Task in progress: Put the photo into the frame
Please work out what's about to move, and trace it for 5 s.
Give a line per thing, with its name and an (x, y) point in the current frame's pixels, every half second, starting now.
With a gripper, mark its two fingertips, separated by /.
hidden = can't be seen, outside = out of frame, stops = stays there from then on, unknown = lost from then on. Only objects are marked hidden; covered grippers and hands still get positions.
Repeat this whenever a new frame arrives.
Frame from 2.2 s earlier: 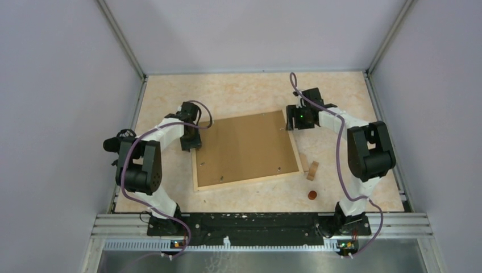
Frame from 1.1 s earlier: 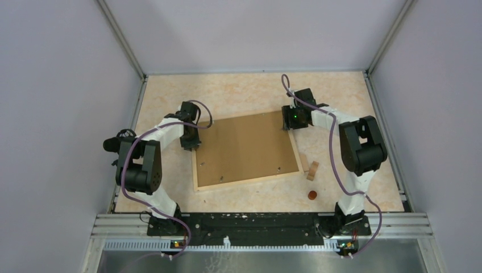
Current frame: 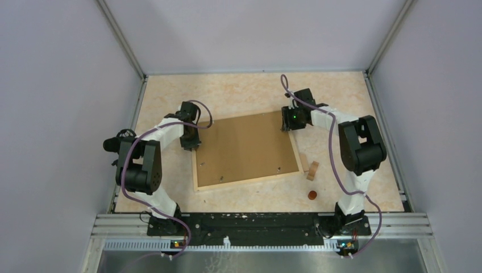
robot's right gripper: (283, 130)/(290, 129) (282, 129)/(290, 128) (283, 124)/(289, 124) (282, 124)/(292, 124) (282, 124)/(292, 123) (281, 125)/(294, 123) (282, 128)/(294, 127) (280, 124)/(291, 123) (280, 124)/(291, 122) (283, 122)/(289, 121) (286, 120)/(287, 121)

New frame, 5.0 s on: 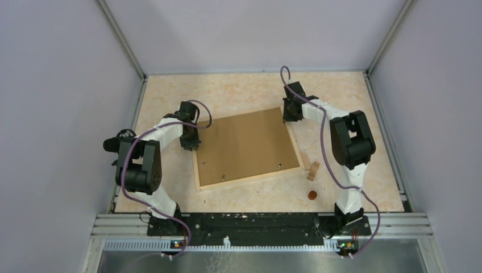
robot's left gripper: (194, 150)/(196, 149) (194, 150)/(196, 149) (194, 150)/(196, 149) (194, 150)/(196, 149) (200, 162)/(202, 161) (202, 165)/(220, 160) (211, 120)/(230, 116) (204, 121)/(221, 115) (202, 133)/(217, 128) (202, 142)/(211, 139) (207, 144)/(210, 143)
robot's right gripper: (286, 120)/(287, 121) (282, 123)/(291, 124) (288, 123)/(289, 123) (274, 126)/(292, 128) (262, 107)/(277, 109) (260, 98)/(279, 100) (287, 139)/(305, 151) (288, 144)/(294, 148) (292, 135)/(293, 135) (284, 124)/(291, 125) (283, 120)/(294, 121)

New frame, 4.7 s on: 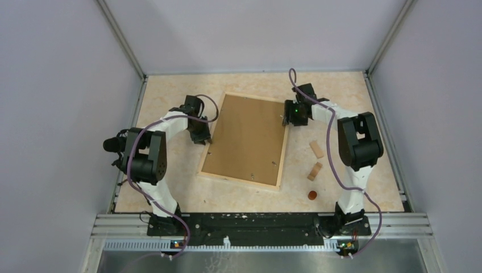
robot's left gripper: (206, 144)/(211, 142) (207, 144)/(210, 143) (207, 144)/(210, 143) (206, 144)/(210, 143) (206, 144)/(209, 143) (206, 154)/(209, 153) stops
robot's right gripper: (284, 124)/(294, 125) (280, 118)/(292, 119) (280, 117)/(290, 118) (285, 114)/(287, 114) (282, 113)/(288, 114) (263, 111)/(278, 113) (272, 136)/(291, 134) (278, 153)/(291, 149) (276, 156)/(290, 152) (280, 154)/(284, 153) (280, 153)/(285, 153)

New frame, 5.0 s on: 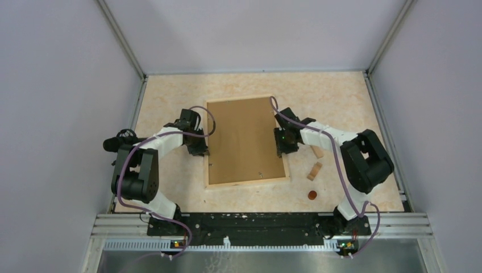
robot's left gripper: (206, 155)/(208, 155) (208, 164)/(211, 163) (234, 184)/(236, 184) (223, 148)/(244, 150) (201, 116)/(219, 112) (197, 131)/(212, 126) (192, 150)/(205, 146) stops
robot's right gripper: (278, 153)/(285, 153) (263, 142)/(279, 140) (248, 114)/(266, 112) (280, 136)/(300, 143) (288, 149)/(300, 157) (287, 139)/(298, 143) (279, 140)/(298, 140) (285, 142)/(302, 142) (286, 141)/(301, 144) (288, 140)/(301, 143) (293, 142)/(297, 143)

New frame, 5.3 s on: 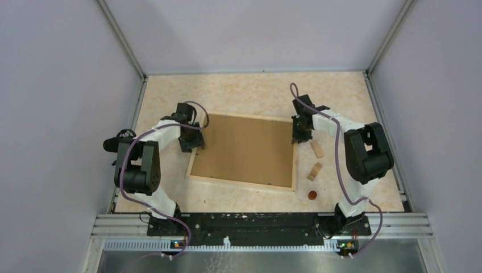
picture frame with photo: (246, 150) (246, 150) (246, 150) (246, 150) (246, 150) (246, 147) (246, 144) (250, 131) (252, 108) (243, 93) (230, 103)
robot's left gripper: (193, 151)/(204, 148) (192, 139)/(211, 135) (243, 162)/(255, 179) (270, 184)/(270, 205) (274, 175)/(275, 187) (273, 172)/(273, 179) (276, 169)/(276, 171) (282, 153)/(283, 157) (250, 97)/(256, 100) (224, 103)/(228, 102) (200, 119)/(202, 117)
robot's right gripper: (295, 142)/(297, 142) (292, 145)/(305, 146) (295, 155)/(296, 155) (296, 157)/(297, 157) (297, 153)/(298, 153) (296, 151)/(297, 152) (298, 148)/(298, 149) (295, 112)/(316, 118) (326, 90)/(351, 97) (309, 108)/(332, 114) (275, 135)/(292, 141)

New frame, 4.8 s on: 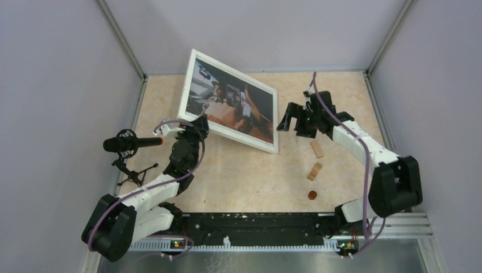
picture frame with photo: (230, 102) (229, 104) (230, 97) (238, 97) (242, 102) (241, 103) (240, 107) (240, 107) (228, 106) (198, 103) (186, 103)
robot's left gripper: (202, 116)/(204, 114) (198, 121)/(200, 118) (201, 115)/(203, 112) (207, 115)/(209, 110) (209, 124)/(210, 118) (210, 129)/(211, 121) (208, 146)/(214, 127) (218, 125)/(231, 114) (206, 108)/(223, 114) (202, 108)/(220, 116) (201, 107)/(219, 116)
robot's right gripper: (279, 128)/(297, 133) (270, 133)/(282, 139) (273, 135)/(278, 138) (283, 129)/(286, 130) (287, 120)/(290, 121) (287, 121)/(290, 122) (285, 116)/(285, 116) (279, 120)/(289, 124) (272, 114)/(276, 115) (235, 111)/(239, 111) (226, 111)/(234, 114)

